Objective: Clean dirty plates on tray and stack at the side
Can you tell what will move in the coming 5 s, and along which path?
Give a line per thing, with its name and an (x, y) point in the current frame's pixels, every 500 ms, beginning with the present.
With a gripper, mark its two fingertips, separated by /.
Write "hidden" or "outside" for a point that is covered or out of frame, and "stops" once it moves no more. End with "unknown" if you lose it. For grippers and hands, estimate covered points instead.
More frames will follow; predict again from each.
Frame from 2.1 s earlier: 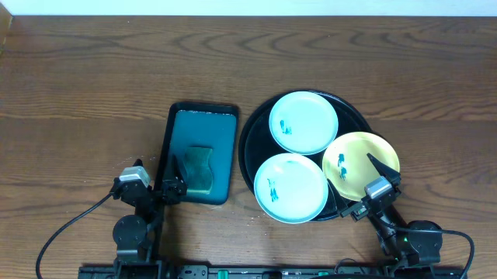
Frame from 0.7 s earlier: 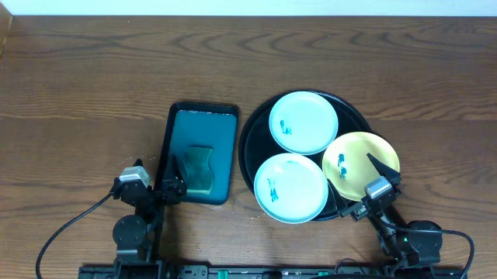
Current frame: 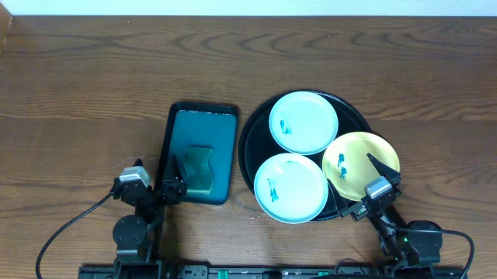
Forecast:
green and yellow sponge: (198, 170) (198, 170) (198, 170) (198, 170) (198, 170) (199, 169) (200, 168) (200, 169) (199, 170) (199, 165) (198, 155)
robot's left gripper: (141, 161)/(172, 156) (142, 160)/(173, 156) (142, 150)/(174, 146) (145, 141)/(177, 130) (183, 159)/(209, 153) (197, 156)/(198, 156) (181, 156)/(205, 151) (193, 174)/(202, 171) (187, 175)/(205, 170) (199, 181)/(203, 180) (197, 178)/(199, 178)
robot's right gripper: (329, 179)/(366, 156) (329, 179)/(366, 156) (338, 164)/(379, 139) (332, 113)/(368, 96) (325, 123)/(354, 110) (327, 124)/(351, 114) (327, 124)/(351, 114) (327, 124)/(351, 114) (328, 124)/(351, 115) (328, 126)/(351, 117) (336, 132)/(356, 128)

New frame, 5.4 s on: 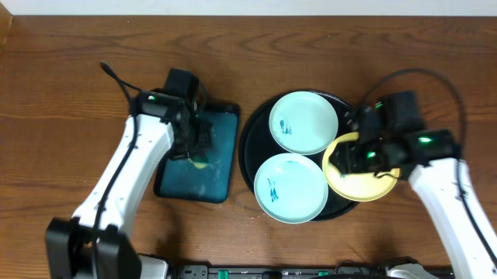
green and yellow sponge: (198, 147) (200, 142) (203, 138) (223, 144) (263, 161) (276, 166) (272, 155) (271, 155) (274, 164) (263, 158) (269, 160)
light blue plate: (290, 188) (286, 177) (282, 167) (285, 162) (281, 165) (281, 164) (281, 160) (278, 160) (274, 164) stops
light blue plate: (304, 122) (306, 121) (308, 119) (310, 120) (309, 120) (311, 120) (315, 120) stops
yellow plate: (361, 167) (360, 167) (360, 168) (360, 168) (360, 168) (359, 170) (357, 177) (355, 180) stops
robot's left gripper: (196, 150)/(198, 149) (195, 145)/(198, 144) (199, 144)/(201, 144) (226, 141)/(228, 141) (266, 162)/(268, 162) (273, 173)/(275, 173) (247, 164)/(249, 163) (291, 161)/(293, 161) (284, 171)/(287, 171) (239, 160)/(241, 160) (276, 166)/(278, 165)
robot's right gripper: (330, 162)/(347, 161) (317, 193)/(323, 193) (317, 163)/(317, 163) (320, 156)/(320, 156) (316, 162)/(316, 162) (315, 162)/(315, 162) (311, 164)/(311, 164) (314, 163)/(314, 163) (312, 164)/(312, 164) stops

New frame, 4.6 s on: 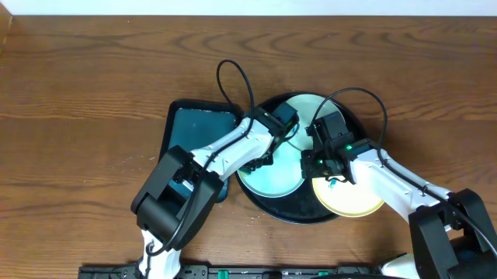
green and yellow sponge: (259, 155) (274, 164) (275, 169) (246, 159) (218, 153) (190, 147) (188, 158) (195, 170) stops
light blue plate: (271, 164) (275, 165) (274, 164) (270, 162) (269, 163) (268, 164) (272, 167) (282, 160) (283, 147) (273, 146) (277, 143)
light blue plate: (311, 123) (315, 124) (316, 124) (313, 125) (308, 124) (302, 123) (302, 125) stops
robot's left gripper: (241, 160)/(243, 160) (289, 175)/(292, 175) (267, 179)/(269, 179) (233, 161)/(236, 161) (227, 143)/(230, 143) (181, 142)/(184, 141) (173, 158)/(194, 150) (171, 159)/(197, 149) stops
robot's right gripper: (307, 166)/(307, 166) (310, 165)/(310, 165) (307, 166)/(307, 166) (303, 167)/(303, 167) (302, 168)/(308, 167) (299, 164)/(303, 164) (298, 173)/(298, 173) (317, 148)/(317, 148) (310, 131)/(310, 131) (297, 133)/(297, 133) (300, 132)/(300, 132)

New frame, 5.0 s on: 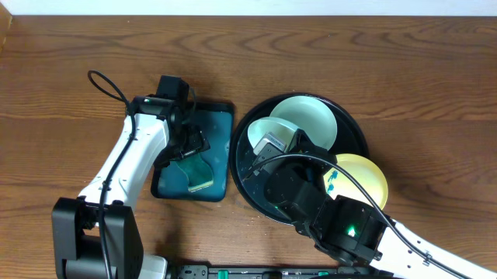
light blue plate: (277, 143) (272, 137) (273, 136) (280, 138) (282, 139) (288, 138) (331, 132) (402, 132) (431, 145) stops
robot's right gripper: (300, 132)/(300, 132) (296, 126)/(296, 126) (297, 126)/(297, 126) (302, 128)/(302, 128) (303, 129)/(303, 129) (299, 131)/(299, 131) (359, 125)/(359, 125) (465, 147)/(465, 147) (452, 154)/(465, 172) (375, 150)/(398, 159) (380, 186)/(380, 186)

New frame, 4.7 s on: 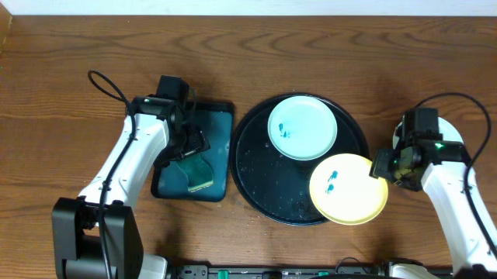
green and yellow sponge: (195, 170) (195, 170) (195, 170) (195, 170) (195, 170) (195, 170) (198, 170) (199, 180) (190, 183) stops
rectangular tray of blue water: (193, 150) (193, 150) (193, 150) (193, 150) (193, 150) (193, 150) (193, 151) (190, 160) stops
light blue plate: (302, 128) (295, 126) (293, 126) (293, 125) (303, 107) stops
yellow plate: (349, 189) (339, 180) (303, 185) (291, 188) (291, 174) stops
robot's left gripper: (169, 160)/(200, 148) (169, 160)/(200, 148) (169, 160)/(200, 148) (169, 160)/(200, 148) (169, 160)/(200, 148) (166, 166)/(201, 153) (191, 177)/(205, 171) (188, 186)/(206, 180) (176, 168)/(198, 163) (185, 168)/(187, 168) (181, 177)/(197, 173)
robot's right gripper: (374, 170)/(398, 178) (375, 183)/(375, 183) (341, 180)/(341, 180) (317, 181)/(317, 181) (323, 167)/(331, 168) (324, 165)/(338, 165) (324, 176)/(336, 175) (326, 170)/(335, 169) stops

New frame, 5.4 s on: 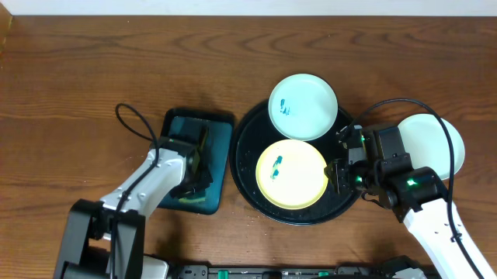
green and yellow sponge: (193, 182) (207, 164) (228, 152) (274, 166) (276, 167) (272, 166) (285, 168) (290, 167) (271, 158) (287, 153) (304, 155)
light blue plate: (303, 107) (303, 107) (303, 107) (304, 107) (306, 107) (310, 107) (314, 106) (318, 106) (319, 106) (323, 106) (323, 106)
robot's left gripper: (188, 189)/(197, 185) (191, 180)/(193, 179) (228, 156)/(231, 156) (275, 166)/(277, 166) (285, 176)/(287, 176) (258, 169)/(260, 169) (297, 166)/(299, 166) (278, 171)/(280, 171) (260, 164)/(262, 163) (287, 154)/(289, 154) (303, 156)/(305, 156)
robot's right gripper: (326, 171)/(336, 169) (331, 172)/(342, 172) (322, 174)/(326, 174) stops

